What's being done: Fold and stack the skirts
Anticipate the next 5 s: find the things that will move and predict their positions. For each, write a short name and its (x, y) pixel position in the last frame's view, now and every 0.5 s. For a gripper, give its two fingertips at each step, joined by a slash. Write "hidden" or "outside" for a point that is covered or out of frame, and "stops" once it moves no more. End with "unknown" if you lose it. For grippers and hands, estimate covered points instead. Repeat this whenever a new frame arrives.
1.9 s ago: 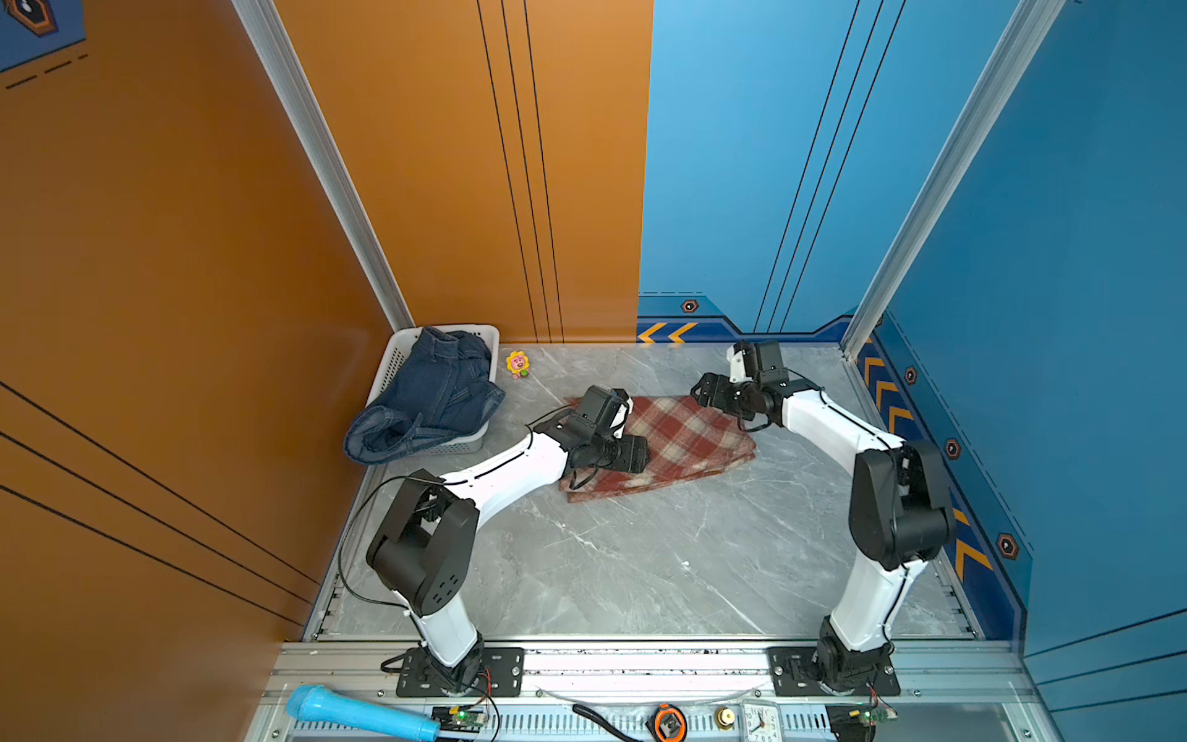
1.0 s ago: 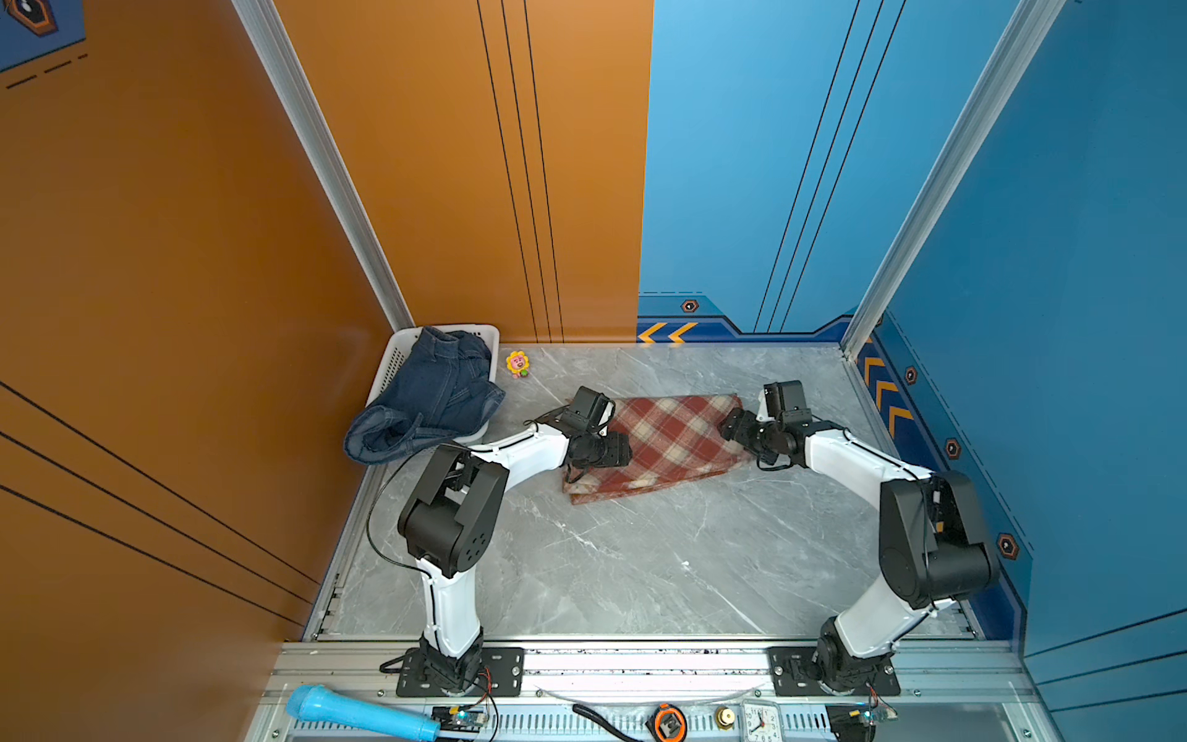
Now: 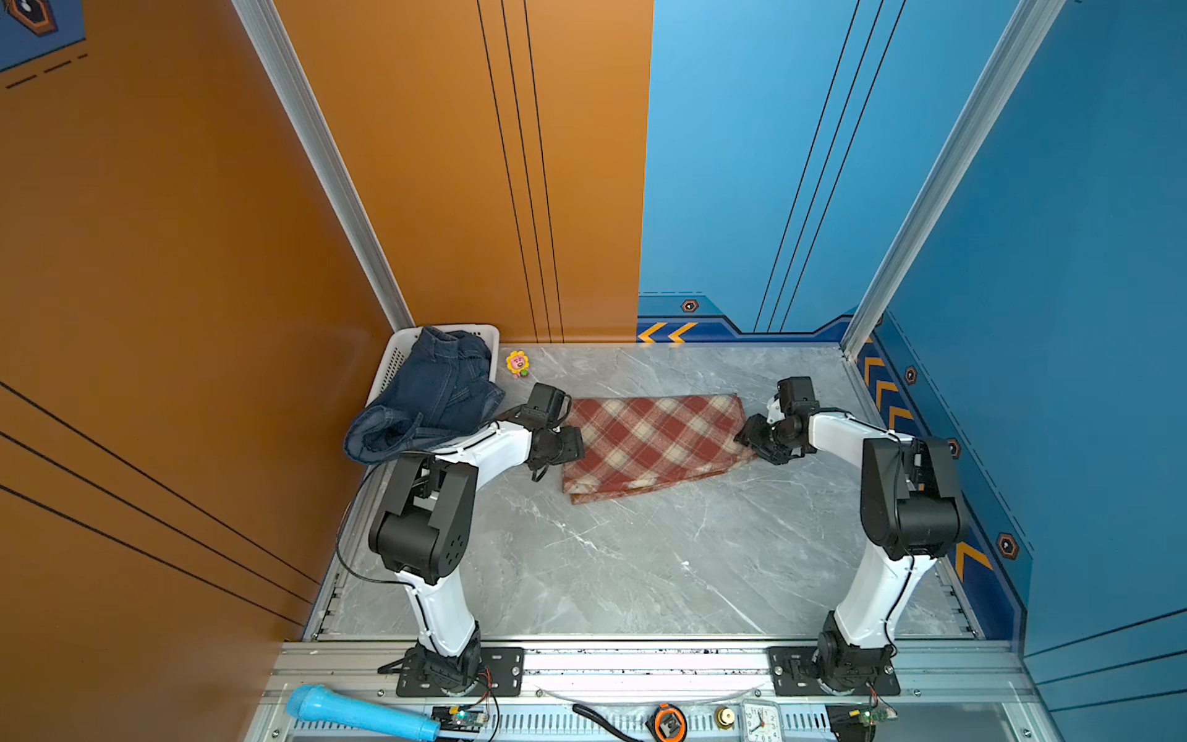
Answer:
robot's left gripper: (552, 458)/(582, 450) (566, 460)/(581, 456) (583, 456)/(592, 453) (588, 454)/(596, 452) (601, 458)/(610, 455) stops
robot's right gripper: (735, 440)/(754, 451) (743, 440)/(744, 440) (703, 399)/(705, 399) (609, 426)/(636, 424) (654, 403)/(685, 406) (621, 435)/(649, 430) (610, 454)/(638, 446) (624, 450)/(627, 450) (623, 439)/(626, 439) (603, 447)/(620, 446) (645, 418)/(667, 422)

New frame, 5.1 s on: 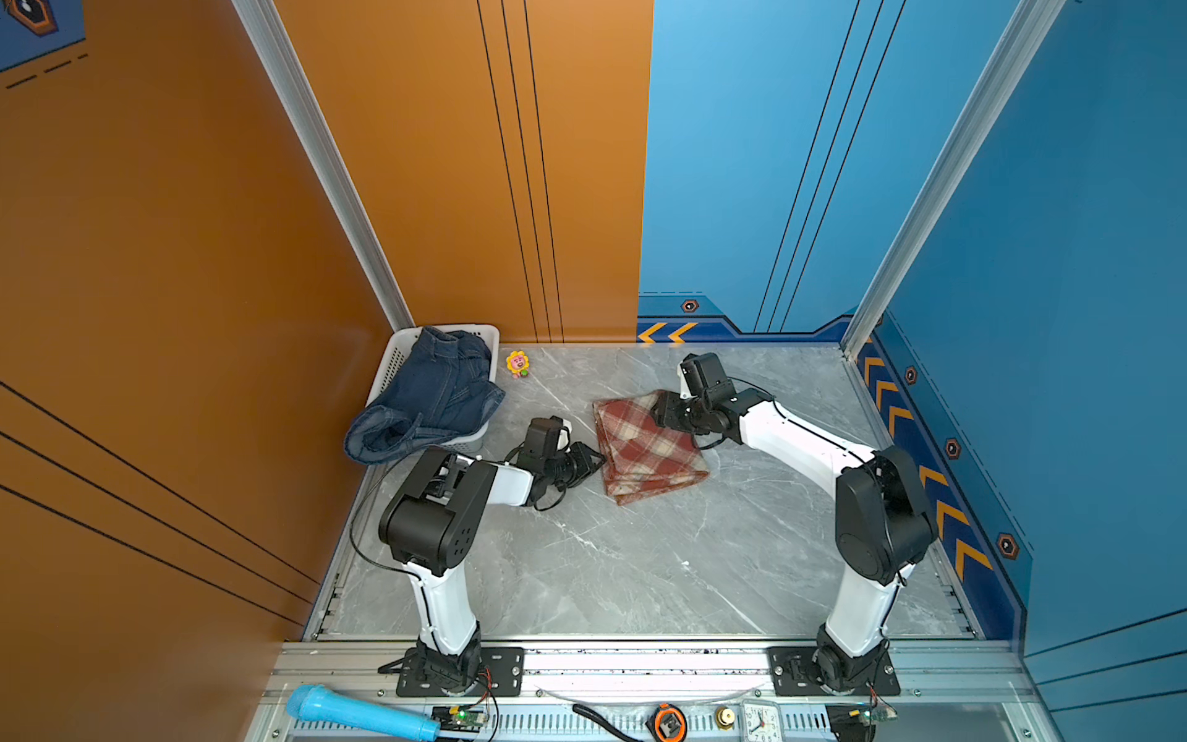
red plaid skirt: (649, 447) (649, 447) (649, 447) (649, 446) (647, 443) (647, 440) (673, 440) (691, 443) stops
robot's left gripper: (597, 466)/(605, 459) (616, 439)/(628, 434) (644, 421)/(655, 418) (639, 428)/(650, 425) (630, 395)/(643, 392) (617, 406)/(630, 404) (629, 435)/(644, 432) (646, 437)/(666, 436) (653, 406)/(673, 411) (654, 428)/(673, 435) (655, 429)/(673, 436)
robot's right gripper: (651, 414)/(673, 419) (670, 423)/(691, 429) (665, 449)/(684, 455) (665, 459)/(683, 465) (665, 447)/(683, 452) (668, 438)/(687, 443) (685, 400)/(703, 406) (722, 385)/(745, 400) (704, 441)/(724, 465) (692, 451)/(706, 479) (685, 459)/(697, 490)

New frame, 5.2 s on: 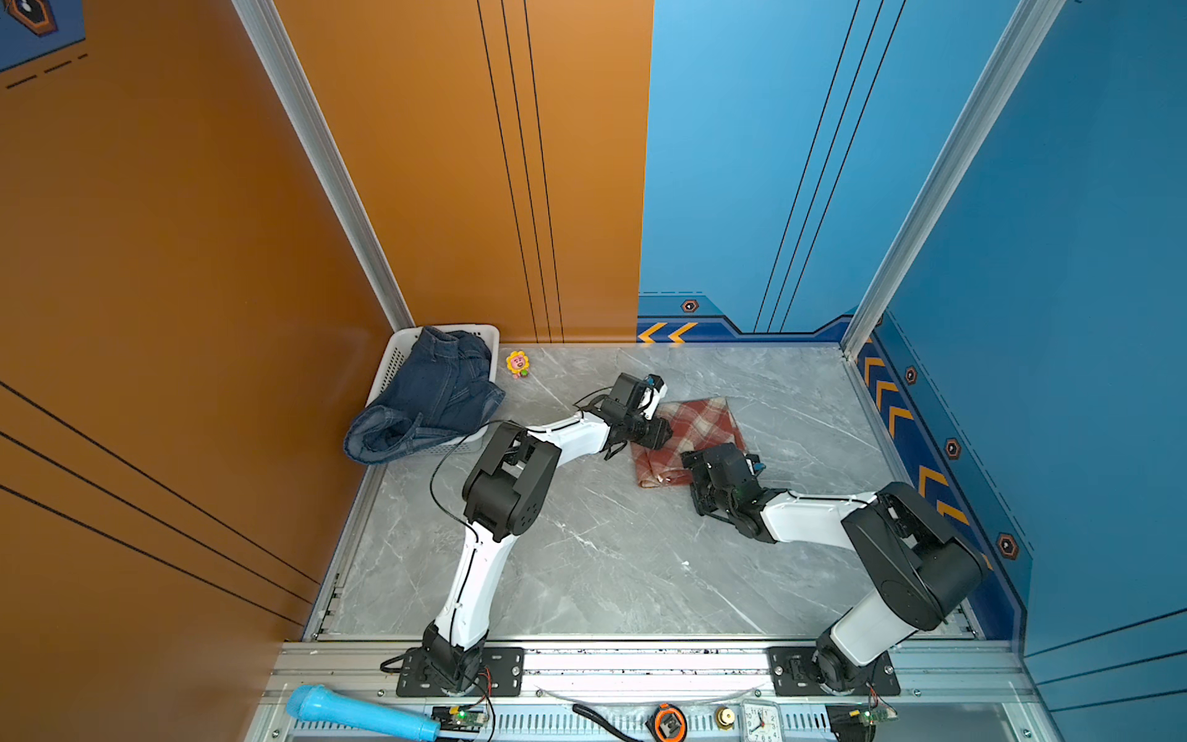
red plaid skirt: (688, 443) (688, 443) (700, 437) (738, 417) (778, 393) (790, 384) stops
robot's left gripper: (655, 429)/(673, 435) (656, 429)/(672, 435) (657, 429)/(675, 434) (638, 391)/(659, 394) (638, 393)/(659, 395) (640, 394)/(661, 396) (632, 388)/(668, 393) (574, 376)/(616, 377) (492, 378)/(539, 373) (371, 386)/(422, 372) (350, 425)/(396, 399)
robot's right gripper: (683, 456)/(692, 488) (686, 454)/(691, 481) (693, 458)/(694, 464) (748, 436)/(749, 442) (792, 401)/(793, 406) (797, 398)/(798, 404) (807, 377)/(812, 411) (814, 379)/(839, 415) (696, 405)/(738, 407) (653, 436)/(690, 424) (643, 452)/(678, 437)

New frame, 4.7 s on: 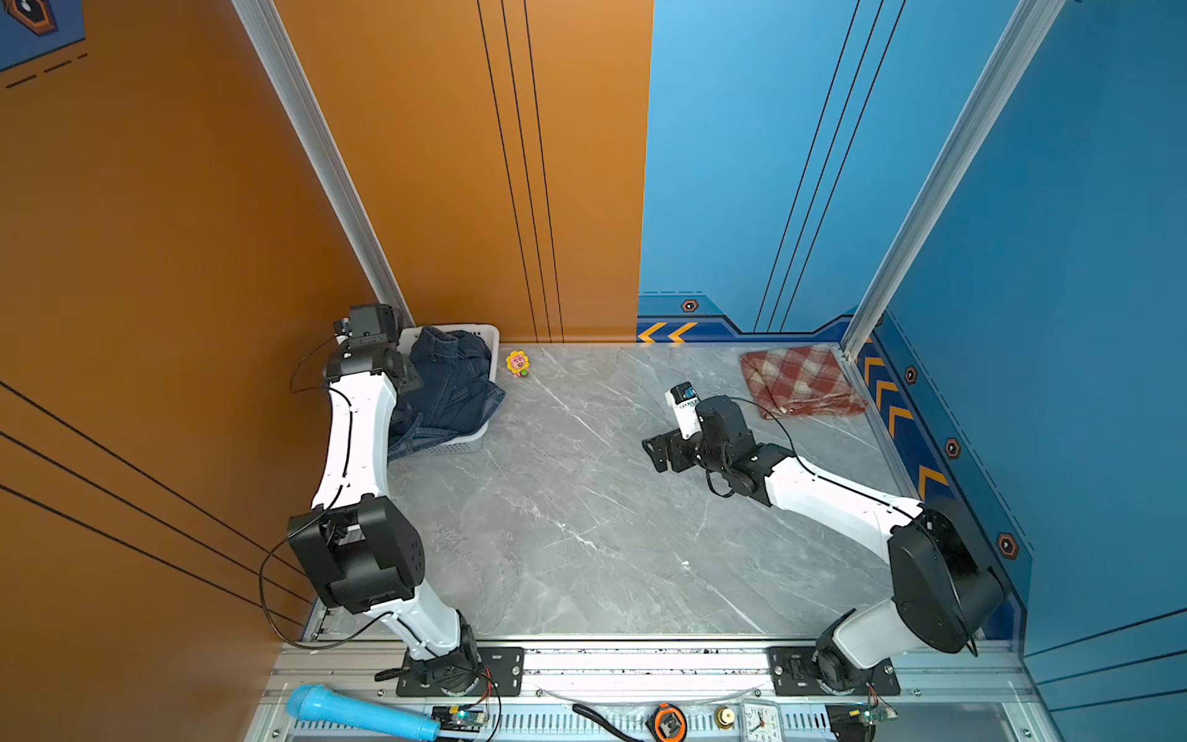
buttoned denim skirt: (427, 399) (427, 399) (428, 395) (438, 373) (490, 365) (605, 396) (631, 419) (632, 428) (641, 412) (657, 384) (668, 345)
robot's left gripper: (345, 402)/(395, 382) (364, 428)/(408, 401) (389, 396)/(391, 395) (389, 319)/(390, 319) (472, 239)/(474, 239) (610, 267)/(612, 267) (615, 349)/(616, 349) (596, 370)/(598, 369) (592, 358)/(594, 358) (591, 295)/(592, 295) (576, 268)/(577, 268)
robot's right gripper: (644, 444)/(681, 430) (642, 452)/(678, 436) (643, 451)/(678, 436) (645, 444)/(681, 433) (679, 415)/(716, 419) (724, 406)/(761, 420) (721, 414)/(756, 428) (691, 439)/(722, 454) (689, 444)/(690, 445) (744, 344)/(745, 344) (777, 270)/(778, 271)

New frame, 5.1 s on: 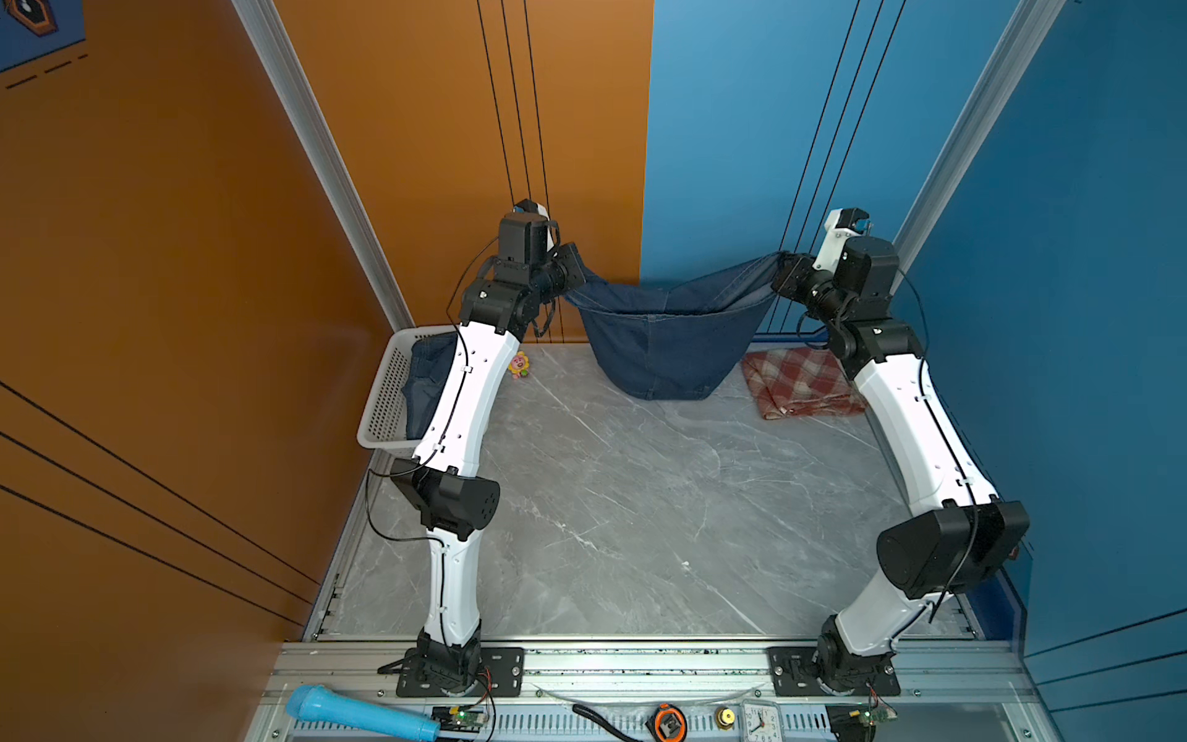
buttoned denim skirt: (670, 336) (651, 427) (636, 466) (636, 466) (639, 466) (640, 466) (640, 466) (640, 466) (640, 464) (642, 423) (655, 374)
robot's left gripper: (576, 262)/(577, 261) (555, 407)/(581, 395) (533, 450)/(571, 434) (563, 471)/(600, 468) (559, 467)/(594, 463) (573, 414)/(607, 409) (572, 370)/(605, 368) (584, 369)/(612, 364) (600, 369)/(601, 369) (596, 323)/(597, 322) (580, 305)/(582, 305)
robot's right gripper: (782, 258)/(782, 258) (737, 392)/(766, 393) (701, 454)/(733, 454) (668, 497)/(694, 492) (688, 437)/(703, 443) (701, 402)/(727, 414) (699, 378)/(722, 387) (696, 370)/(713, 378) (700, 372)/(701, 373) (704, 323)/(705, 323) (752, 288)/(753, 288)

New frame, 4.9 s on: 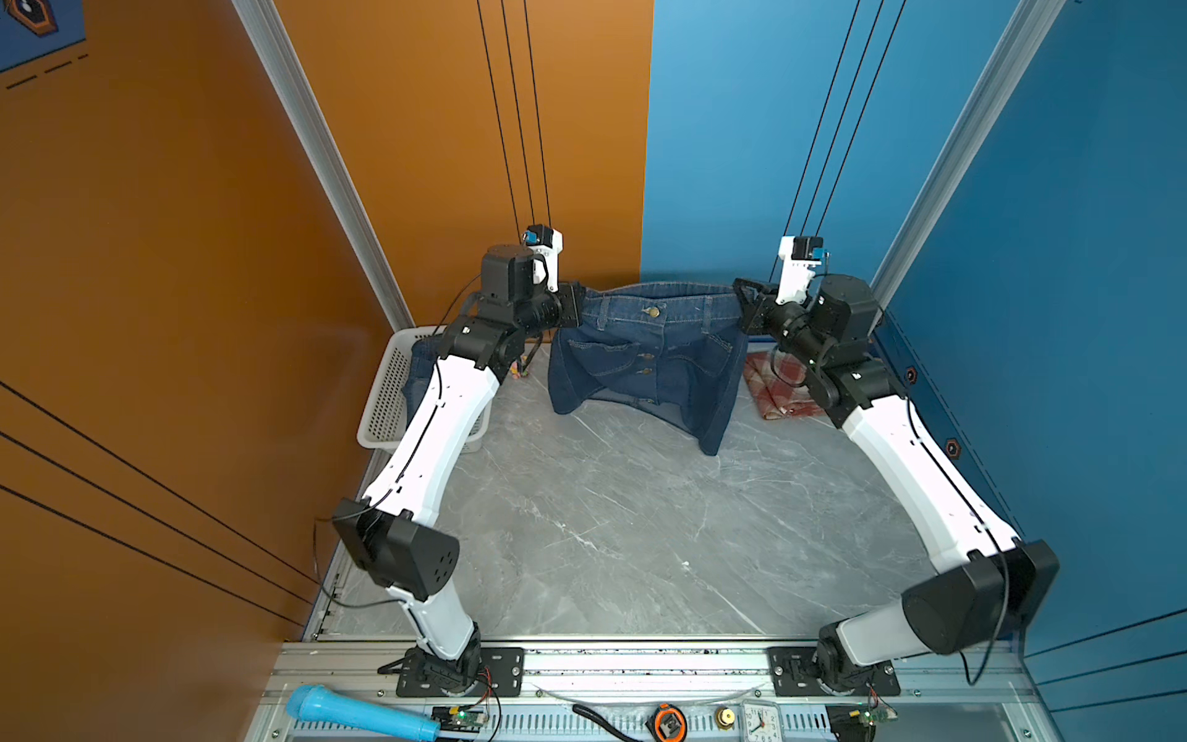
buttoned denim skirt: (651, 358) (671, 440) (673, 435) (681, 486) (662, 488) (662, 488) (662, 487) (663, 483) (665, 479) (659, 476) (642, 474)
robot's left gripper: (582, 290)/(584, 290) (580, 327)/(582, 327) (585, 357)/(587, 358) (595, 344)/(597, 344) (566, 384)/(598, 383) (558, 405)/(593, 404) (561, 450)/(595, 449) (566, 455)/(599, 454) (573, 440)/(606, 438) (570, 442)/(602, 437) (552, 471)/(582, 462)
robot's right gripper: (737, 282)/(738, 282) (764, 306)/(766, 306) (787, 346)/(788, 346) (792, 337)/(794, 336) (708, 359)/(738, 368) (734, 419)/(766, 431) (747, 482)/(777, 494) (756, 486)/(760, 488) (755, 461)/(765, 467) (768, 487)/(793, 503) (761, 492)/(762, 493)

